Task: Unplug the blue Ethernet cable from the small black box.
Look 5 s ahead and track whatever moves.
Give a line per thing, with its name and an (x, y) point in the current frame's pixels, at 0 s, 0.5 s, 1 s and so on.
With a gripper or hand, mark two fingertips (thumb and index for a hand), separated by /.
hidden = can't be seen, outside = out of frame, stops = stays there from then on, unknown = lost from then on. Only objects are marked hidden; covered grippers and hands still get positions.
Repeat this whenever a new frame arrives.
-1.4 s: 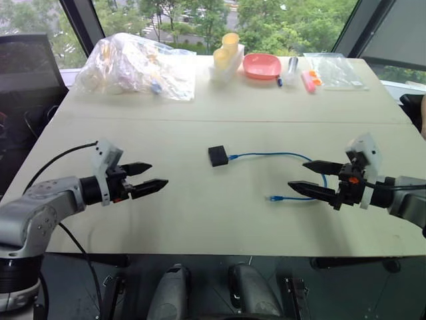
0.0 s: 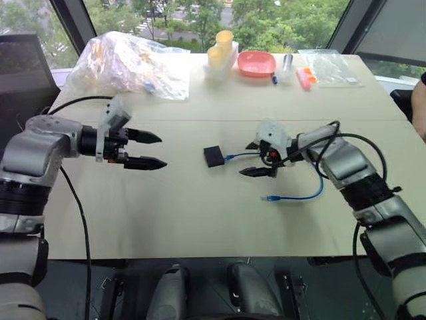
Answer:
small black box: (214, 156) (211, 155) (205, 155) (209, 117) (205, 100) (204, 102) (204, 104) (208, 104) stops
blue Ethernet cable: (287, 173) (284, 170) (281, 170) (277, 156) (273, 149) (272, 150) (272, 153) (275, 157) (275, 159) stops
left gripper: (162, 141)/(167, 164) (162, 155)/(169, 179) (161, 158)/(170, 182) (170, 117)/(181, 130) (201, 103)/(208, 110) (207, 106)/(210, 110) (208, 108)/(211, 113) (212, 111)/(215, 117) stops
right gripper: (245, 148)/(239, 172) (231, 151)/(229, 173) (222, 155)/(220, 163) (226, 120)/(225, 124) (222, 104)/(222, 110) (225, 105)/(223, 115) (235, 102)/(229, 130) (235, 101)/(225, 123) (233, 102)/(222, 120) (231, 103)/(219, 119) (229, 103)/(218, 119)
human hand: outside outside (419, 138)/(415, 146) (424, 139)/(421, 145) (425, 139)/(422, 145) (425, 138)/(422, 144) (425, 139)/(422, 145) (425, 138)/(421, 144) (417, 129)/(414, 136) (408, 119)/(405, 125) (422, 134)/(415, 141)

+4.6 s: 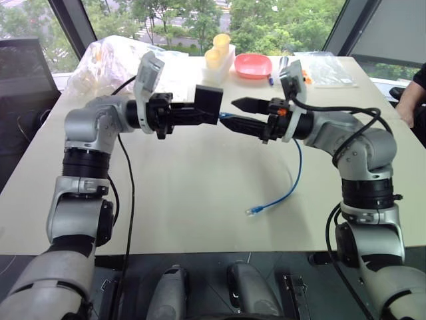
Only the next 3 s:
small black box: (208, 104) (207, 105) (204, 105) (192, 107) (198, 119) (198, 130) (193, 140)
blue Ethernet cable: (274, 161) (273, 161) (271, 161) (287, 160) (293, 169) (296, 173) (296, 173)
left gripper: (212, 111)/(215, 117) (210, 112)/(214, 117) (207, 113)/(211, 118) (196, 114)/(199, 120) (201, 125)/(205, 130) (200, 132)/(203, 137) (194, 139)/(199, 143)
right gripper: (231, 103)/(219, 119) (227, 104)/(217, 119) (219, 113)/(215, 120) (249, 119)/(245, 124) (266, 135)/(253, 143) (272, 137)/(251, 148) (262, 135)/(240, 145)
human hand: (413, 122)/(409, 129) (422, 134)/(416, 141) (420, 135)/(423, 145) (421, 137)/(424, 145) (423, 136)/(421, 143) stops

